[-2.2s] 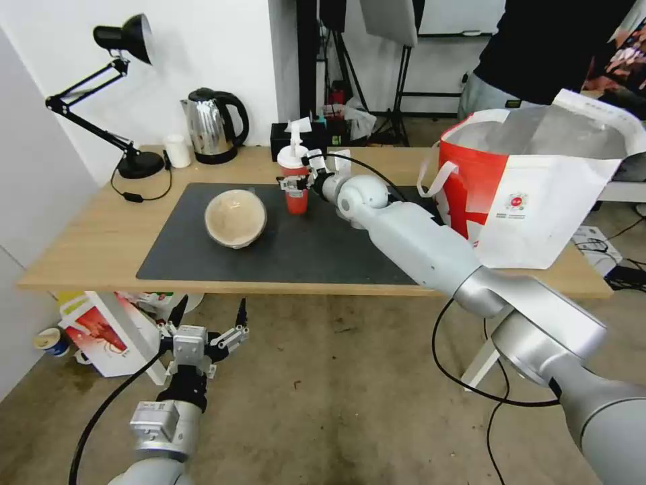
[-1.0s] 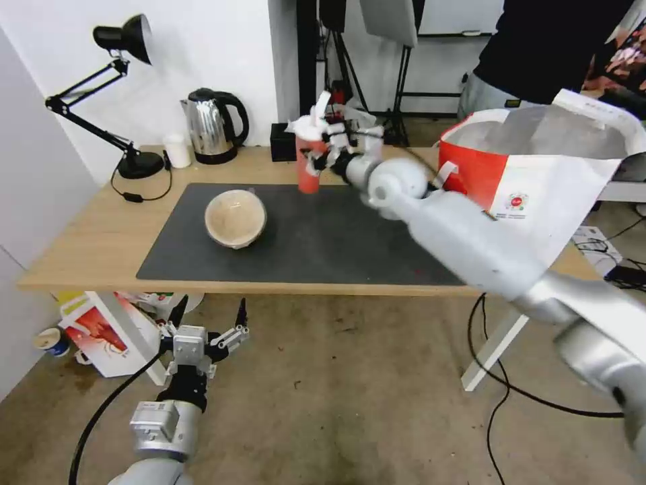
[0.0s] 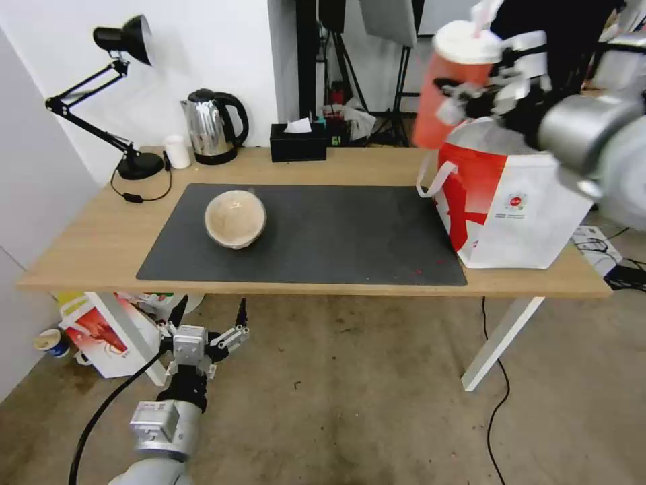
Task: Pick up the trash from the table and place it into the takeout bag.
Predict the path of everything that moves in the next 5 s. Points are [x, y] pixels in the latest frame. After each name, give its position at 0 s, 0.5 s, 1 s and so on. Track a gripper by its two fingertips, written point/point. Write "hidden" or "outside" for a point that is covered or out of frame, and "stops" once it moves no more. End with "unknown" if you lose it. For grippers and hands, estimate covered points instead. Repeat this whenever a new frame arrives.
red drink cup with white lid: [454, 82] [495, 82] [536, 82] [541, 101] [538, 127] [501, 157] [489, 161] stops
robot's right gripper: [448, 76]/[444, 76] [545, 40]/[541, 40] [554, 67]/[550, 67] [536, 98]/[532, 98] [539, 128]/[528, 129] [555, 130]/[516, 132] [567, 126]/[514, 130] [567, 43]/[517, 34] [571, 42]/[507, 43] [580, 123]/[505, 122] [568, 183]/[492, 179]

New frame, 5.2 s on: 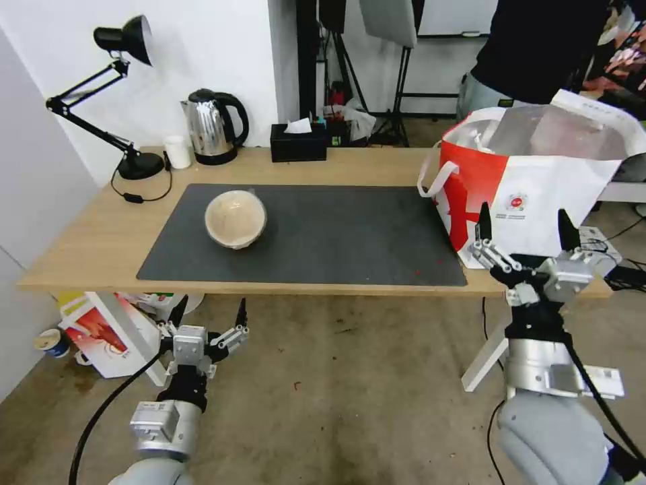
robot's right gripper: [560, 210]/[486, 204] [531, 254]/[464, 248] [512, 281]/[450, 273] [500, 285]/[439, 281] [495, 289]/[434, 286] [495, 291]/[435, 289] [496, 297]/[436, 295] [493, 302]/[433, 300] stops

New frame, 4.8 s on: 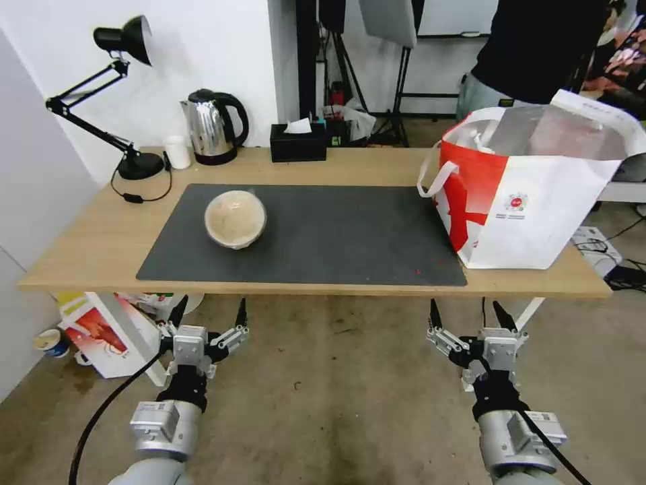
robot's left gripper: [189, 298]/[243, 301] [189, 298]/[243, 301] [188, 298]/[243, 300] [184, 285]/[233, 275] [199, 273]/[237, 255] [221, 264]/[250, 241] [221, 262]/[244, 234] [213, 264]/[228, 229] [190, 257]/[205, 222] stops

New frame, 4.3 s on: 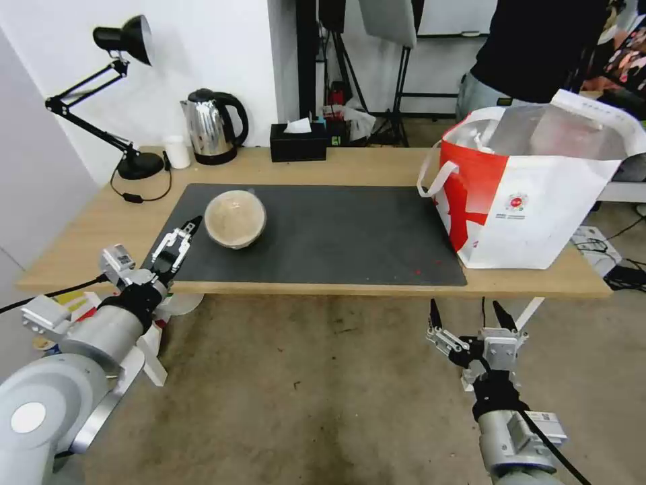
robot's left gripper: [187, 255]/[202, 219] [188, 254]/[202, 219] [190, 249]/[204, 214] [204, 249]/[217, 214] [214, 254]/[229, 220] [211, 254]/[225, 220] [205, 248]/[219, 214] [209, 246]/[224, 213] [213, 243]/[228, 211] stops

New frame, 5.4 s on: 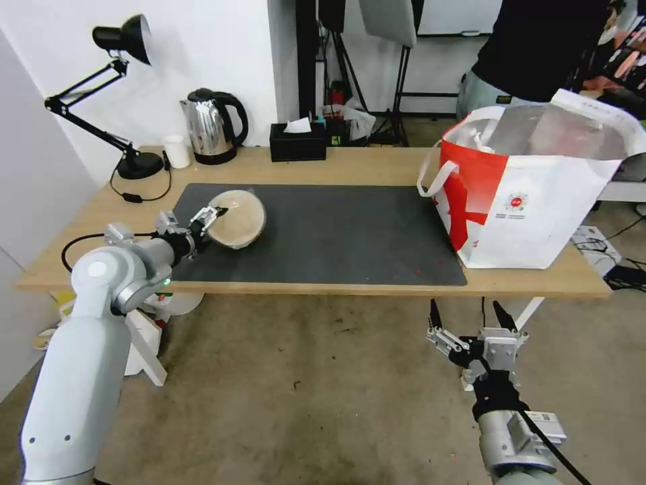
beige disposable bowl: [235, 219] [235, 219] [235, 219] [235, 219] [241, 216] [245, 213] [244, 211] [246, 192] [270, 153] [320, 113] [370, 74]
robot's left gripper: [212, 242]/[228, 211] [213, 244]/[229, 212] [216, 243]/[232, 213] [222, 243]/[239, 213] [228, 237]/[240, 217] [231, 230]/[233, 226] [230, 228]/[230, 228] [228, 220]/[228, 219] [240, 159]/[240, 159] [285, 112]/[285, 111] [346, 86]/[346, 86]

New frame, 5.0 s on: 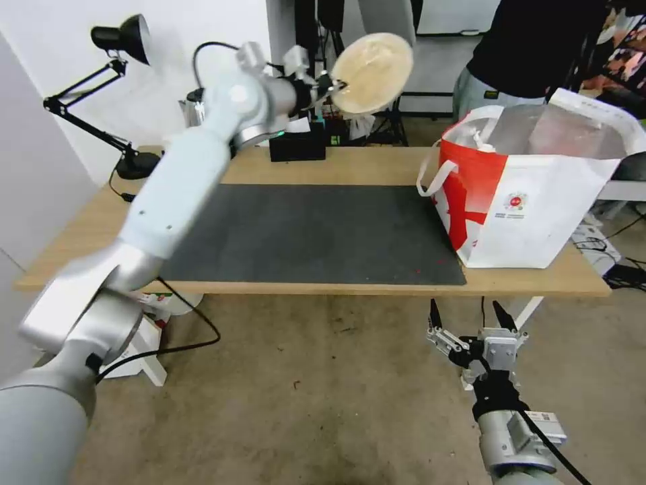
beige disposable bowl: [370, 74] [425, 48] [488, 37] [517, 51] [517, 74] [514, 89] [516, 106] [515, 121] hidden hidden hidden
robot's left gripper: [346, 86]/[346, 86] [389, 62]/[389, 62] [454, 45]/[455, 45] [478, 59]/[478, 59] [481, 72]/[482, 72] [480, 81]/[481, 81] [481, 103]/[482, 103] [478, 118]/[479, 118] [477, 112]/[492, 119] [477, 96]/[519, 112] outside

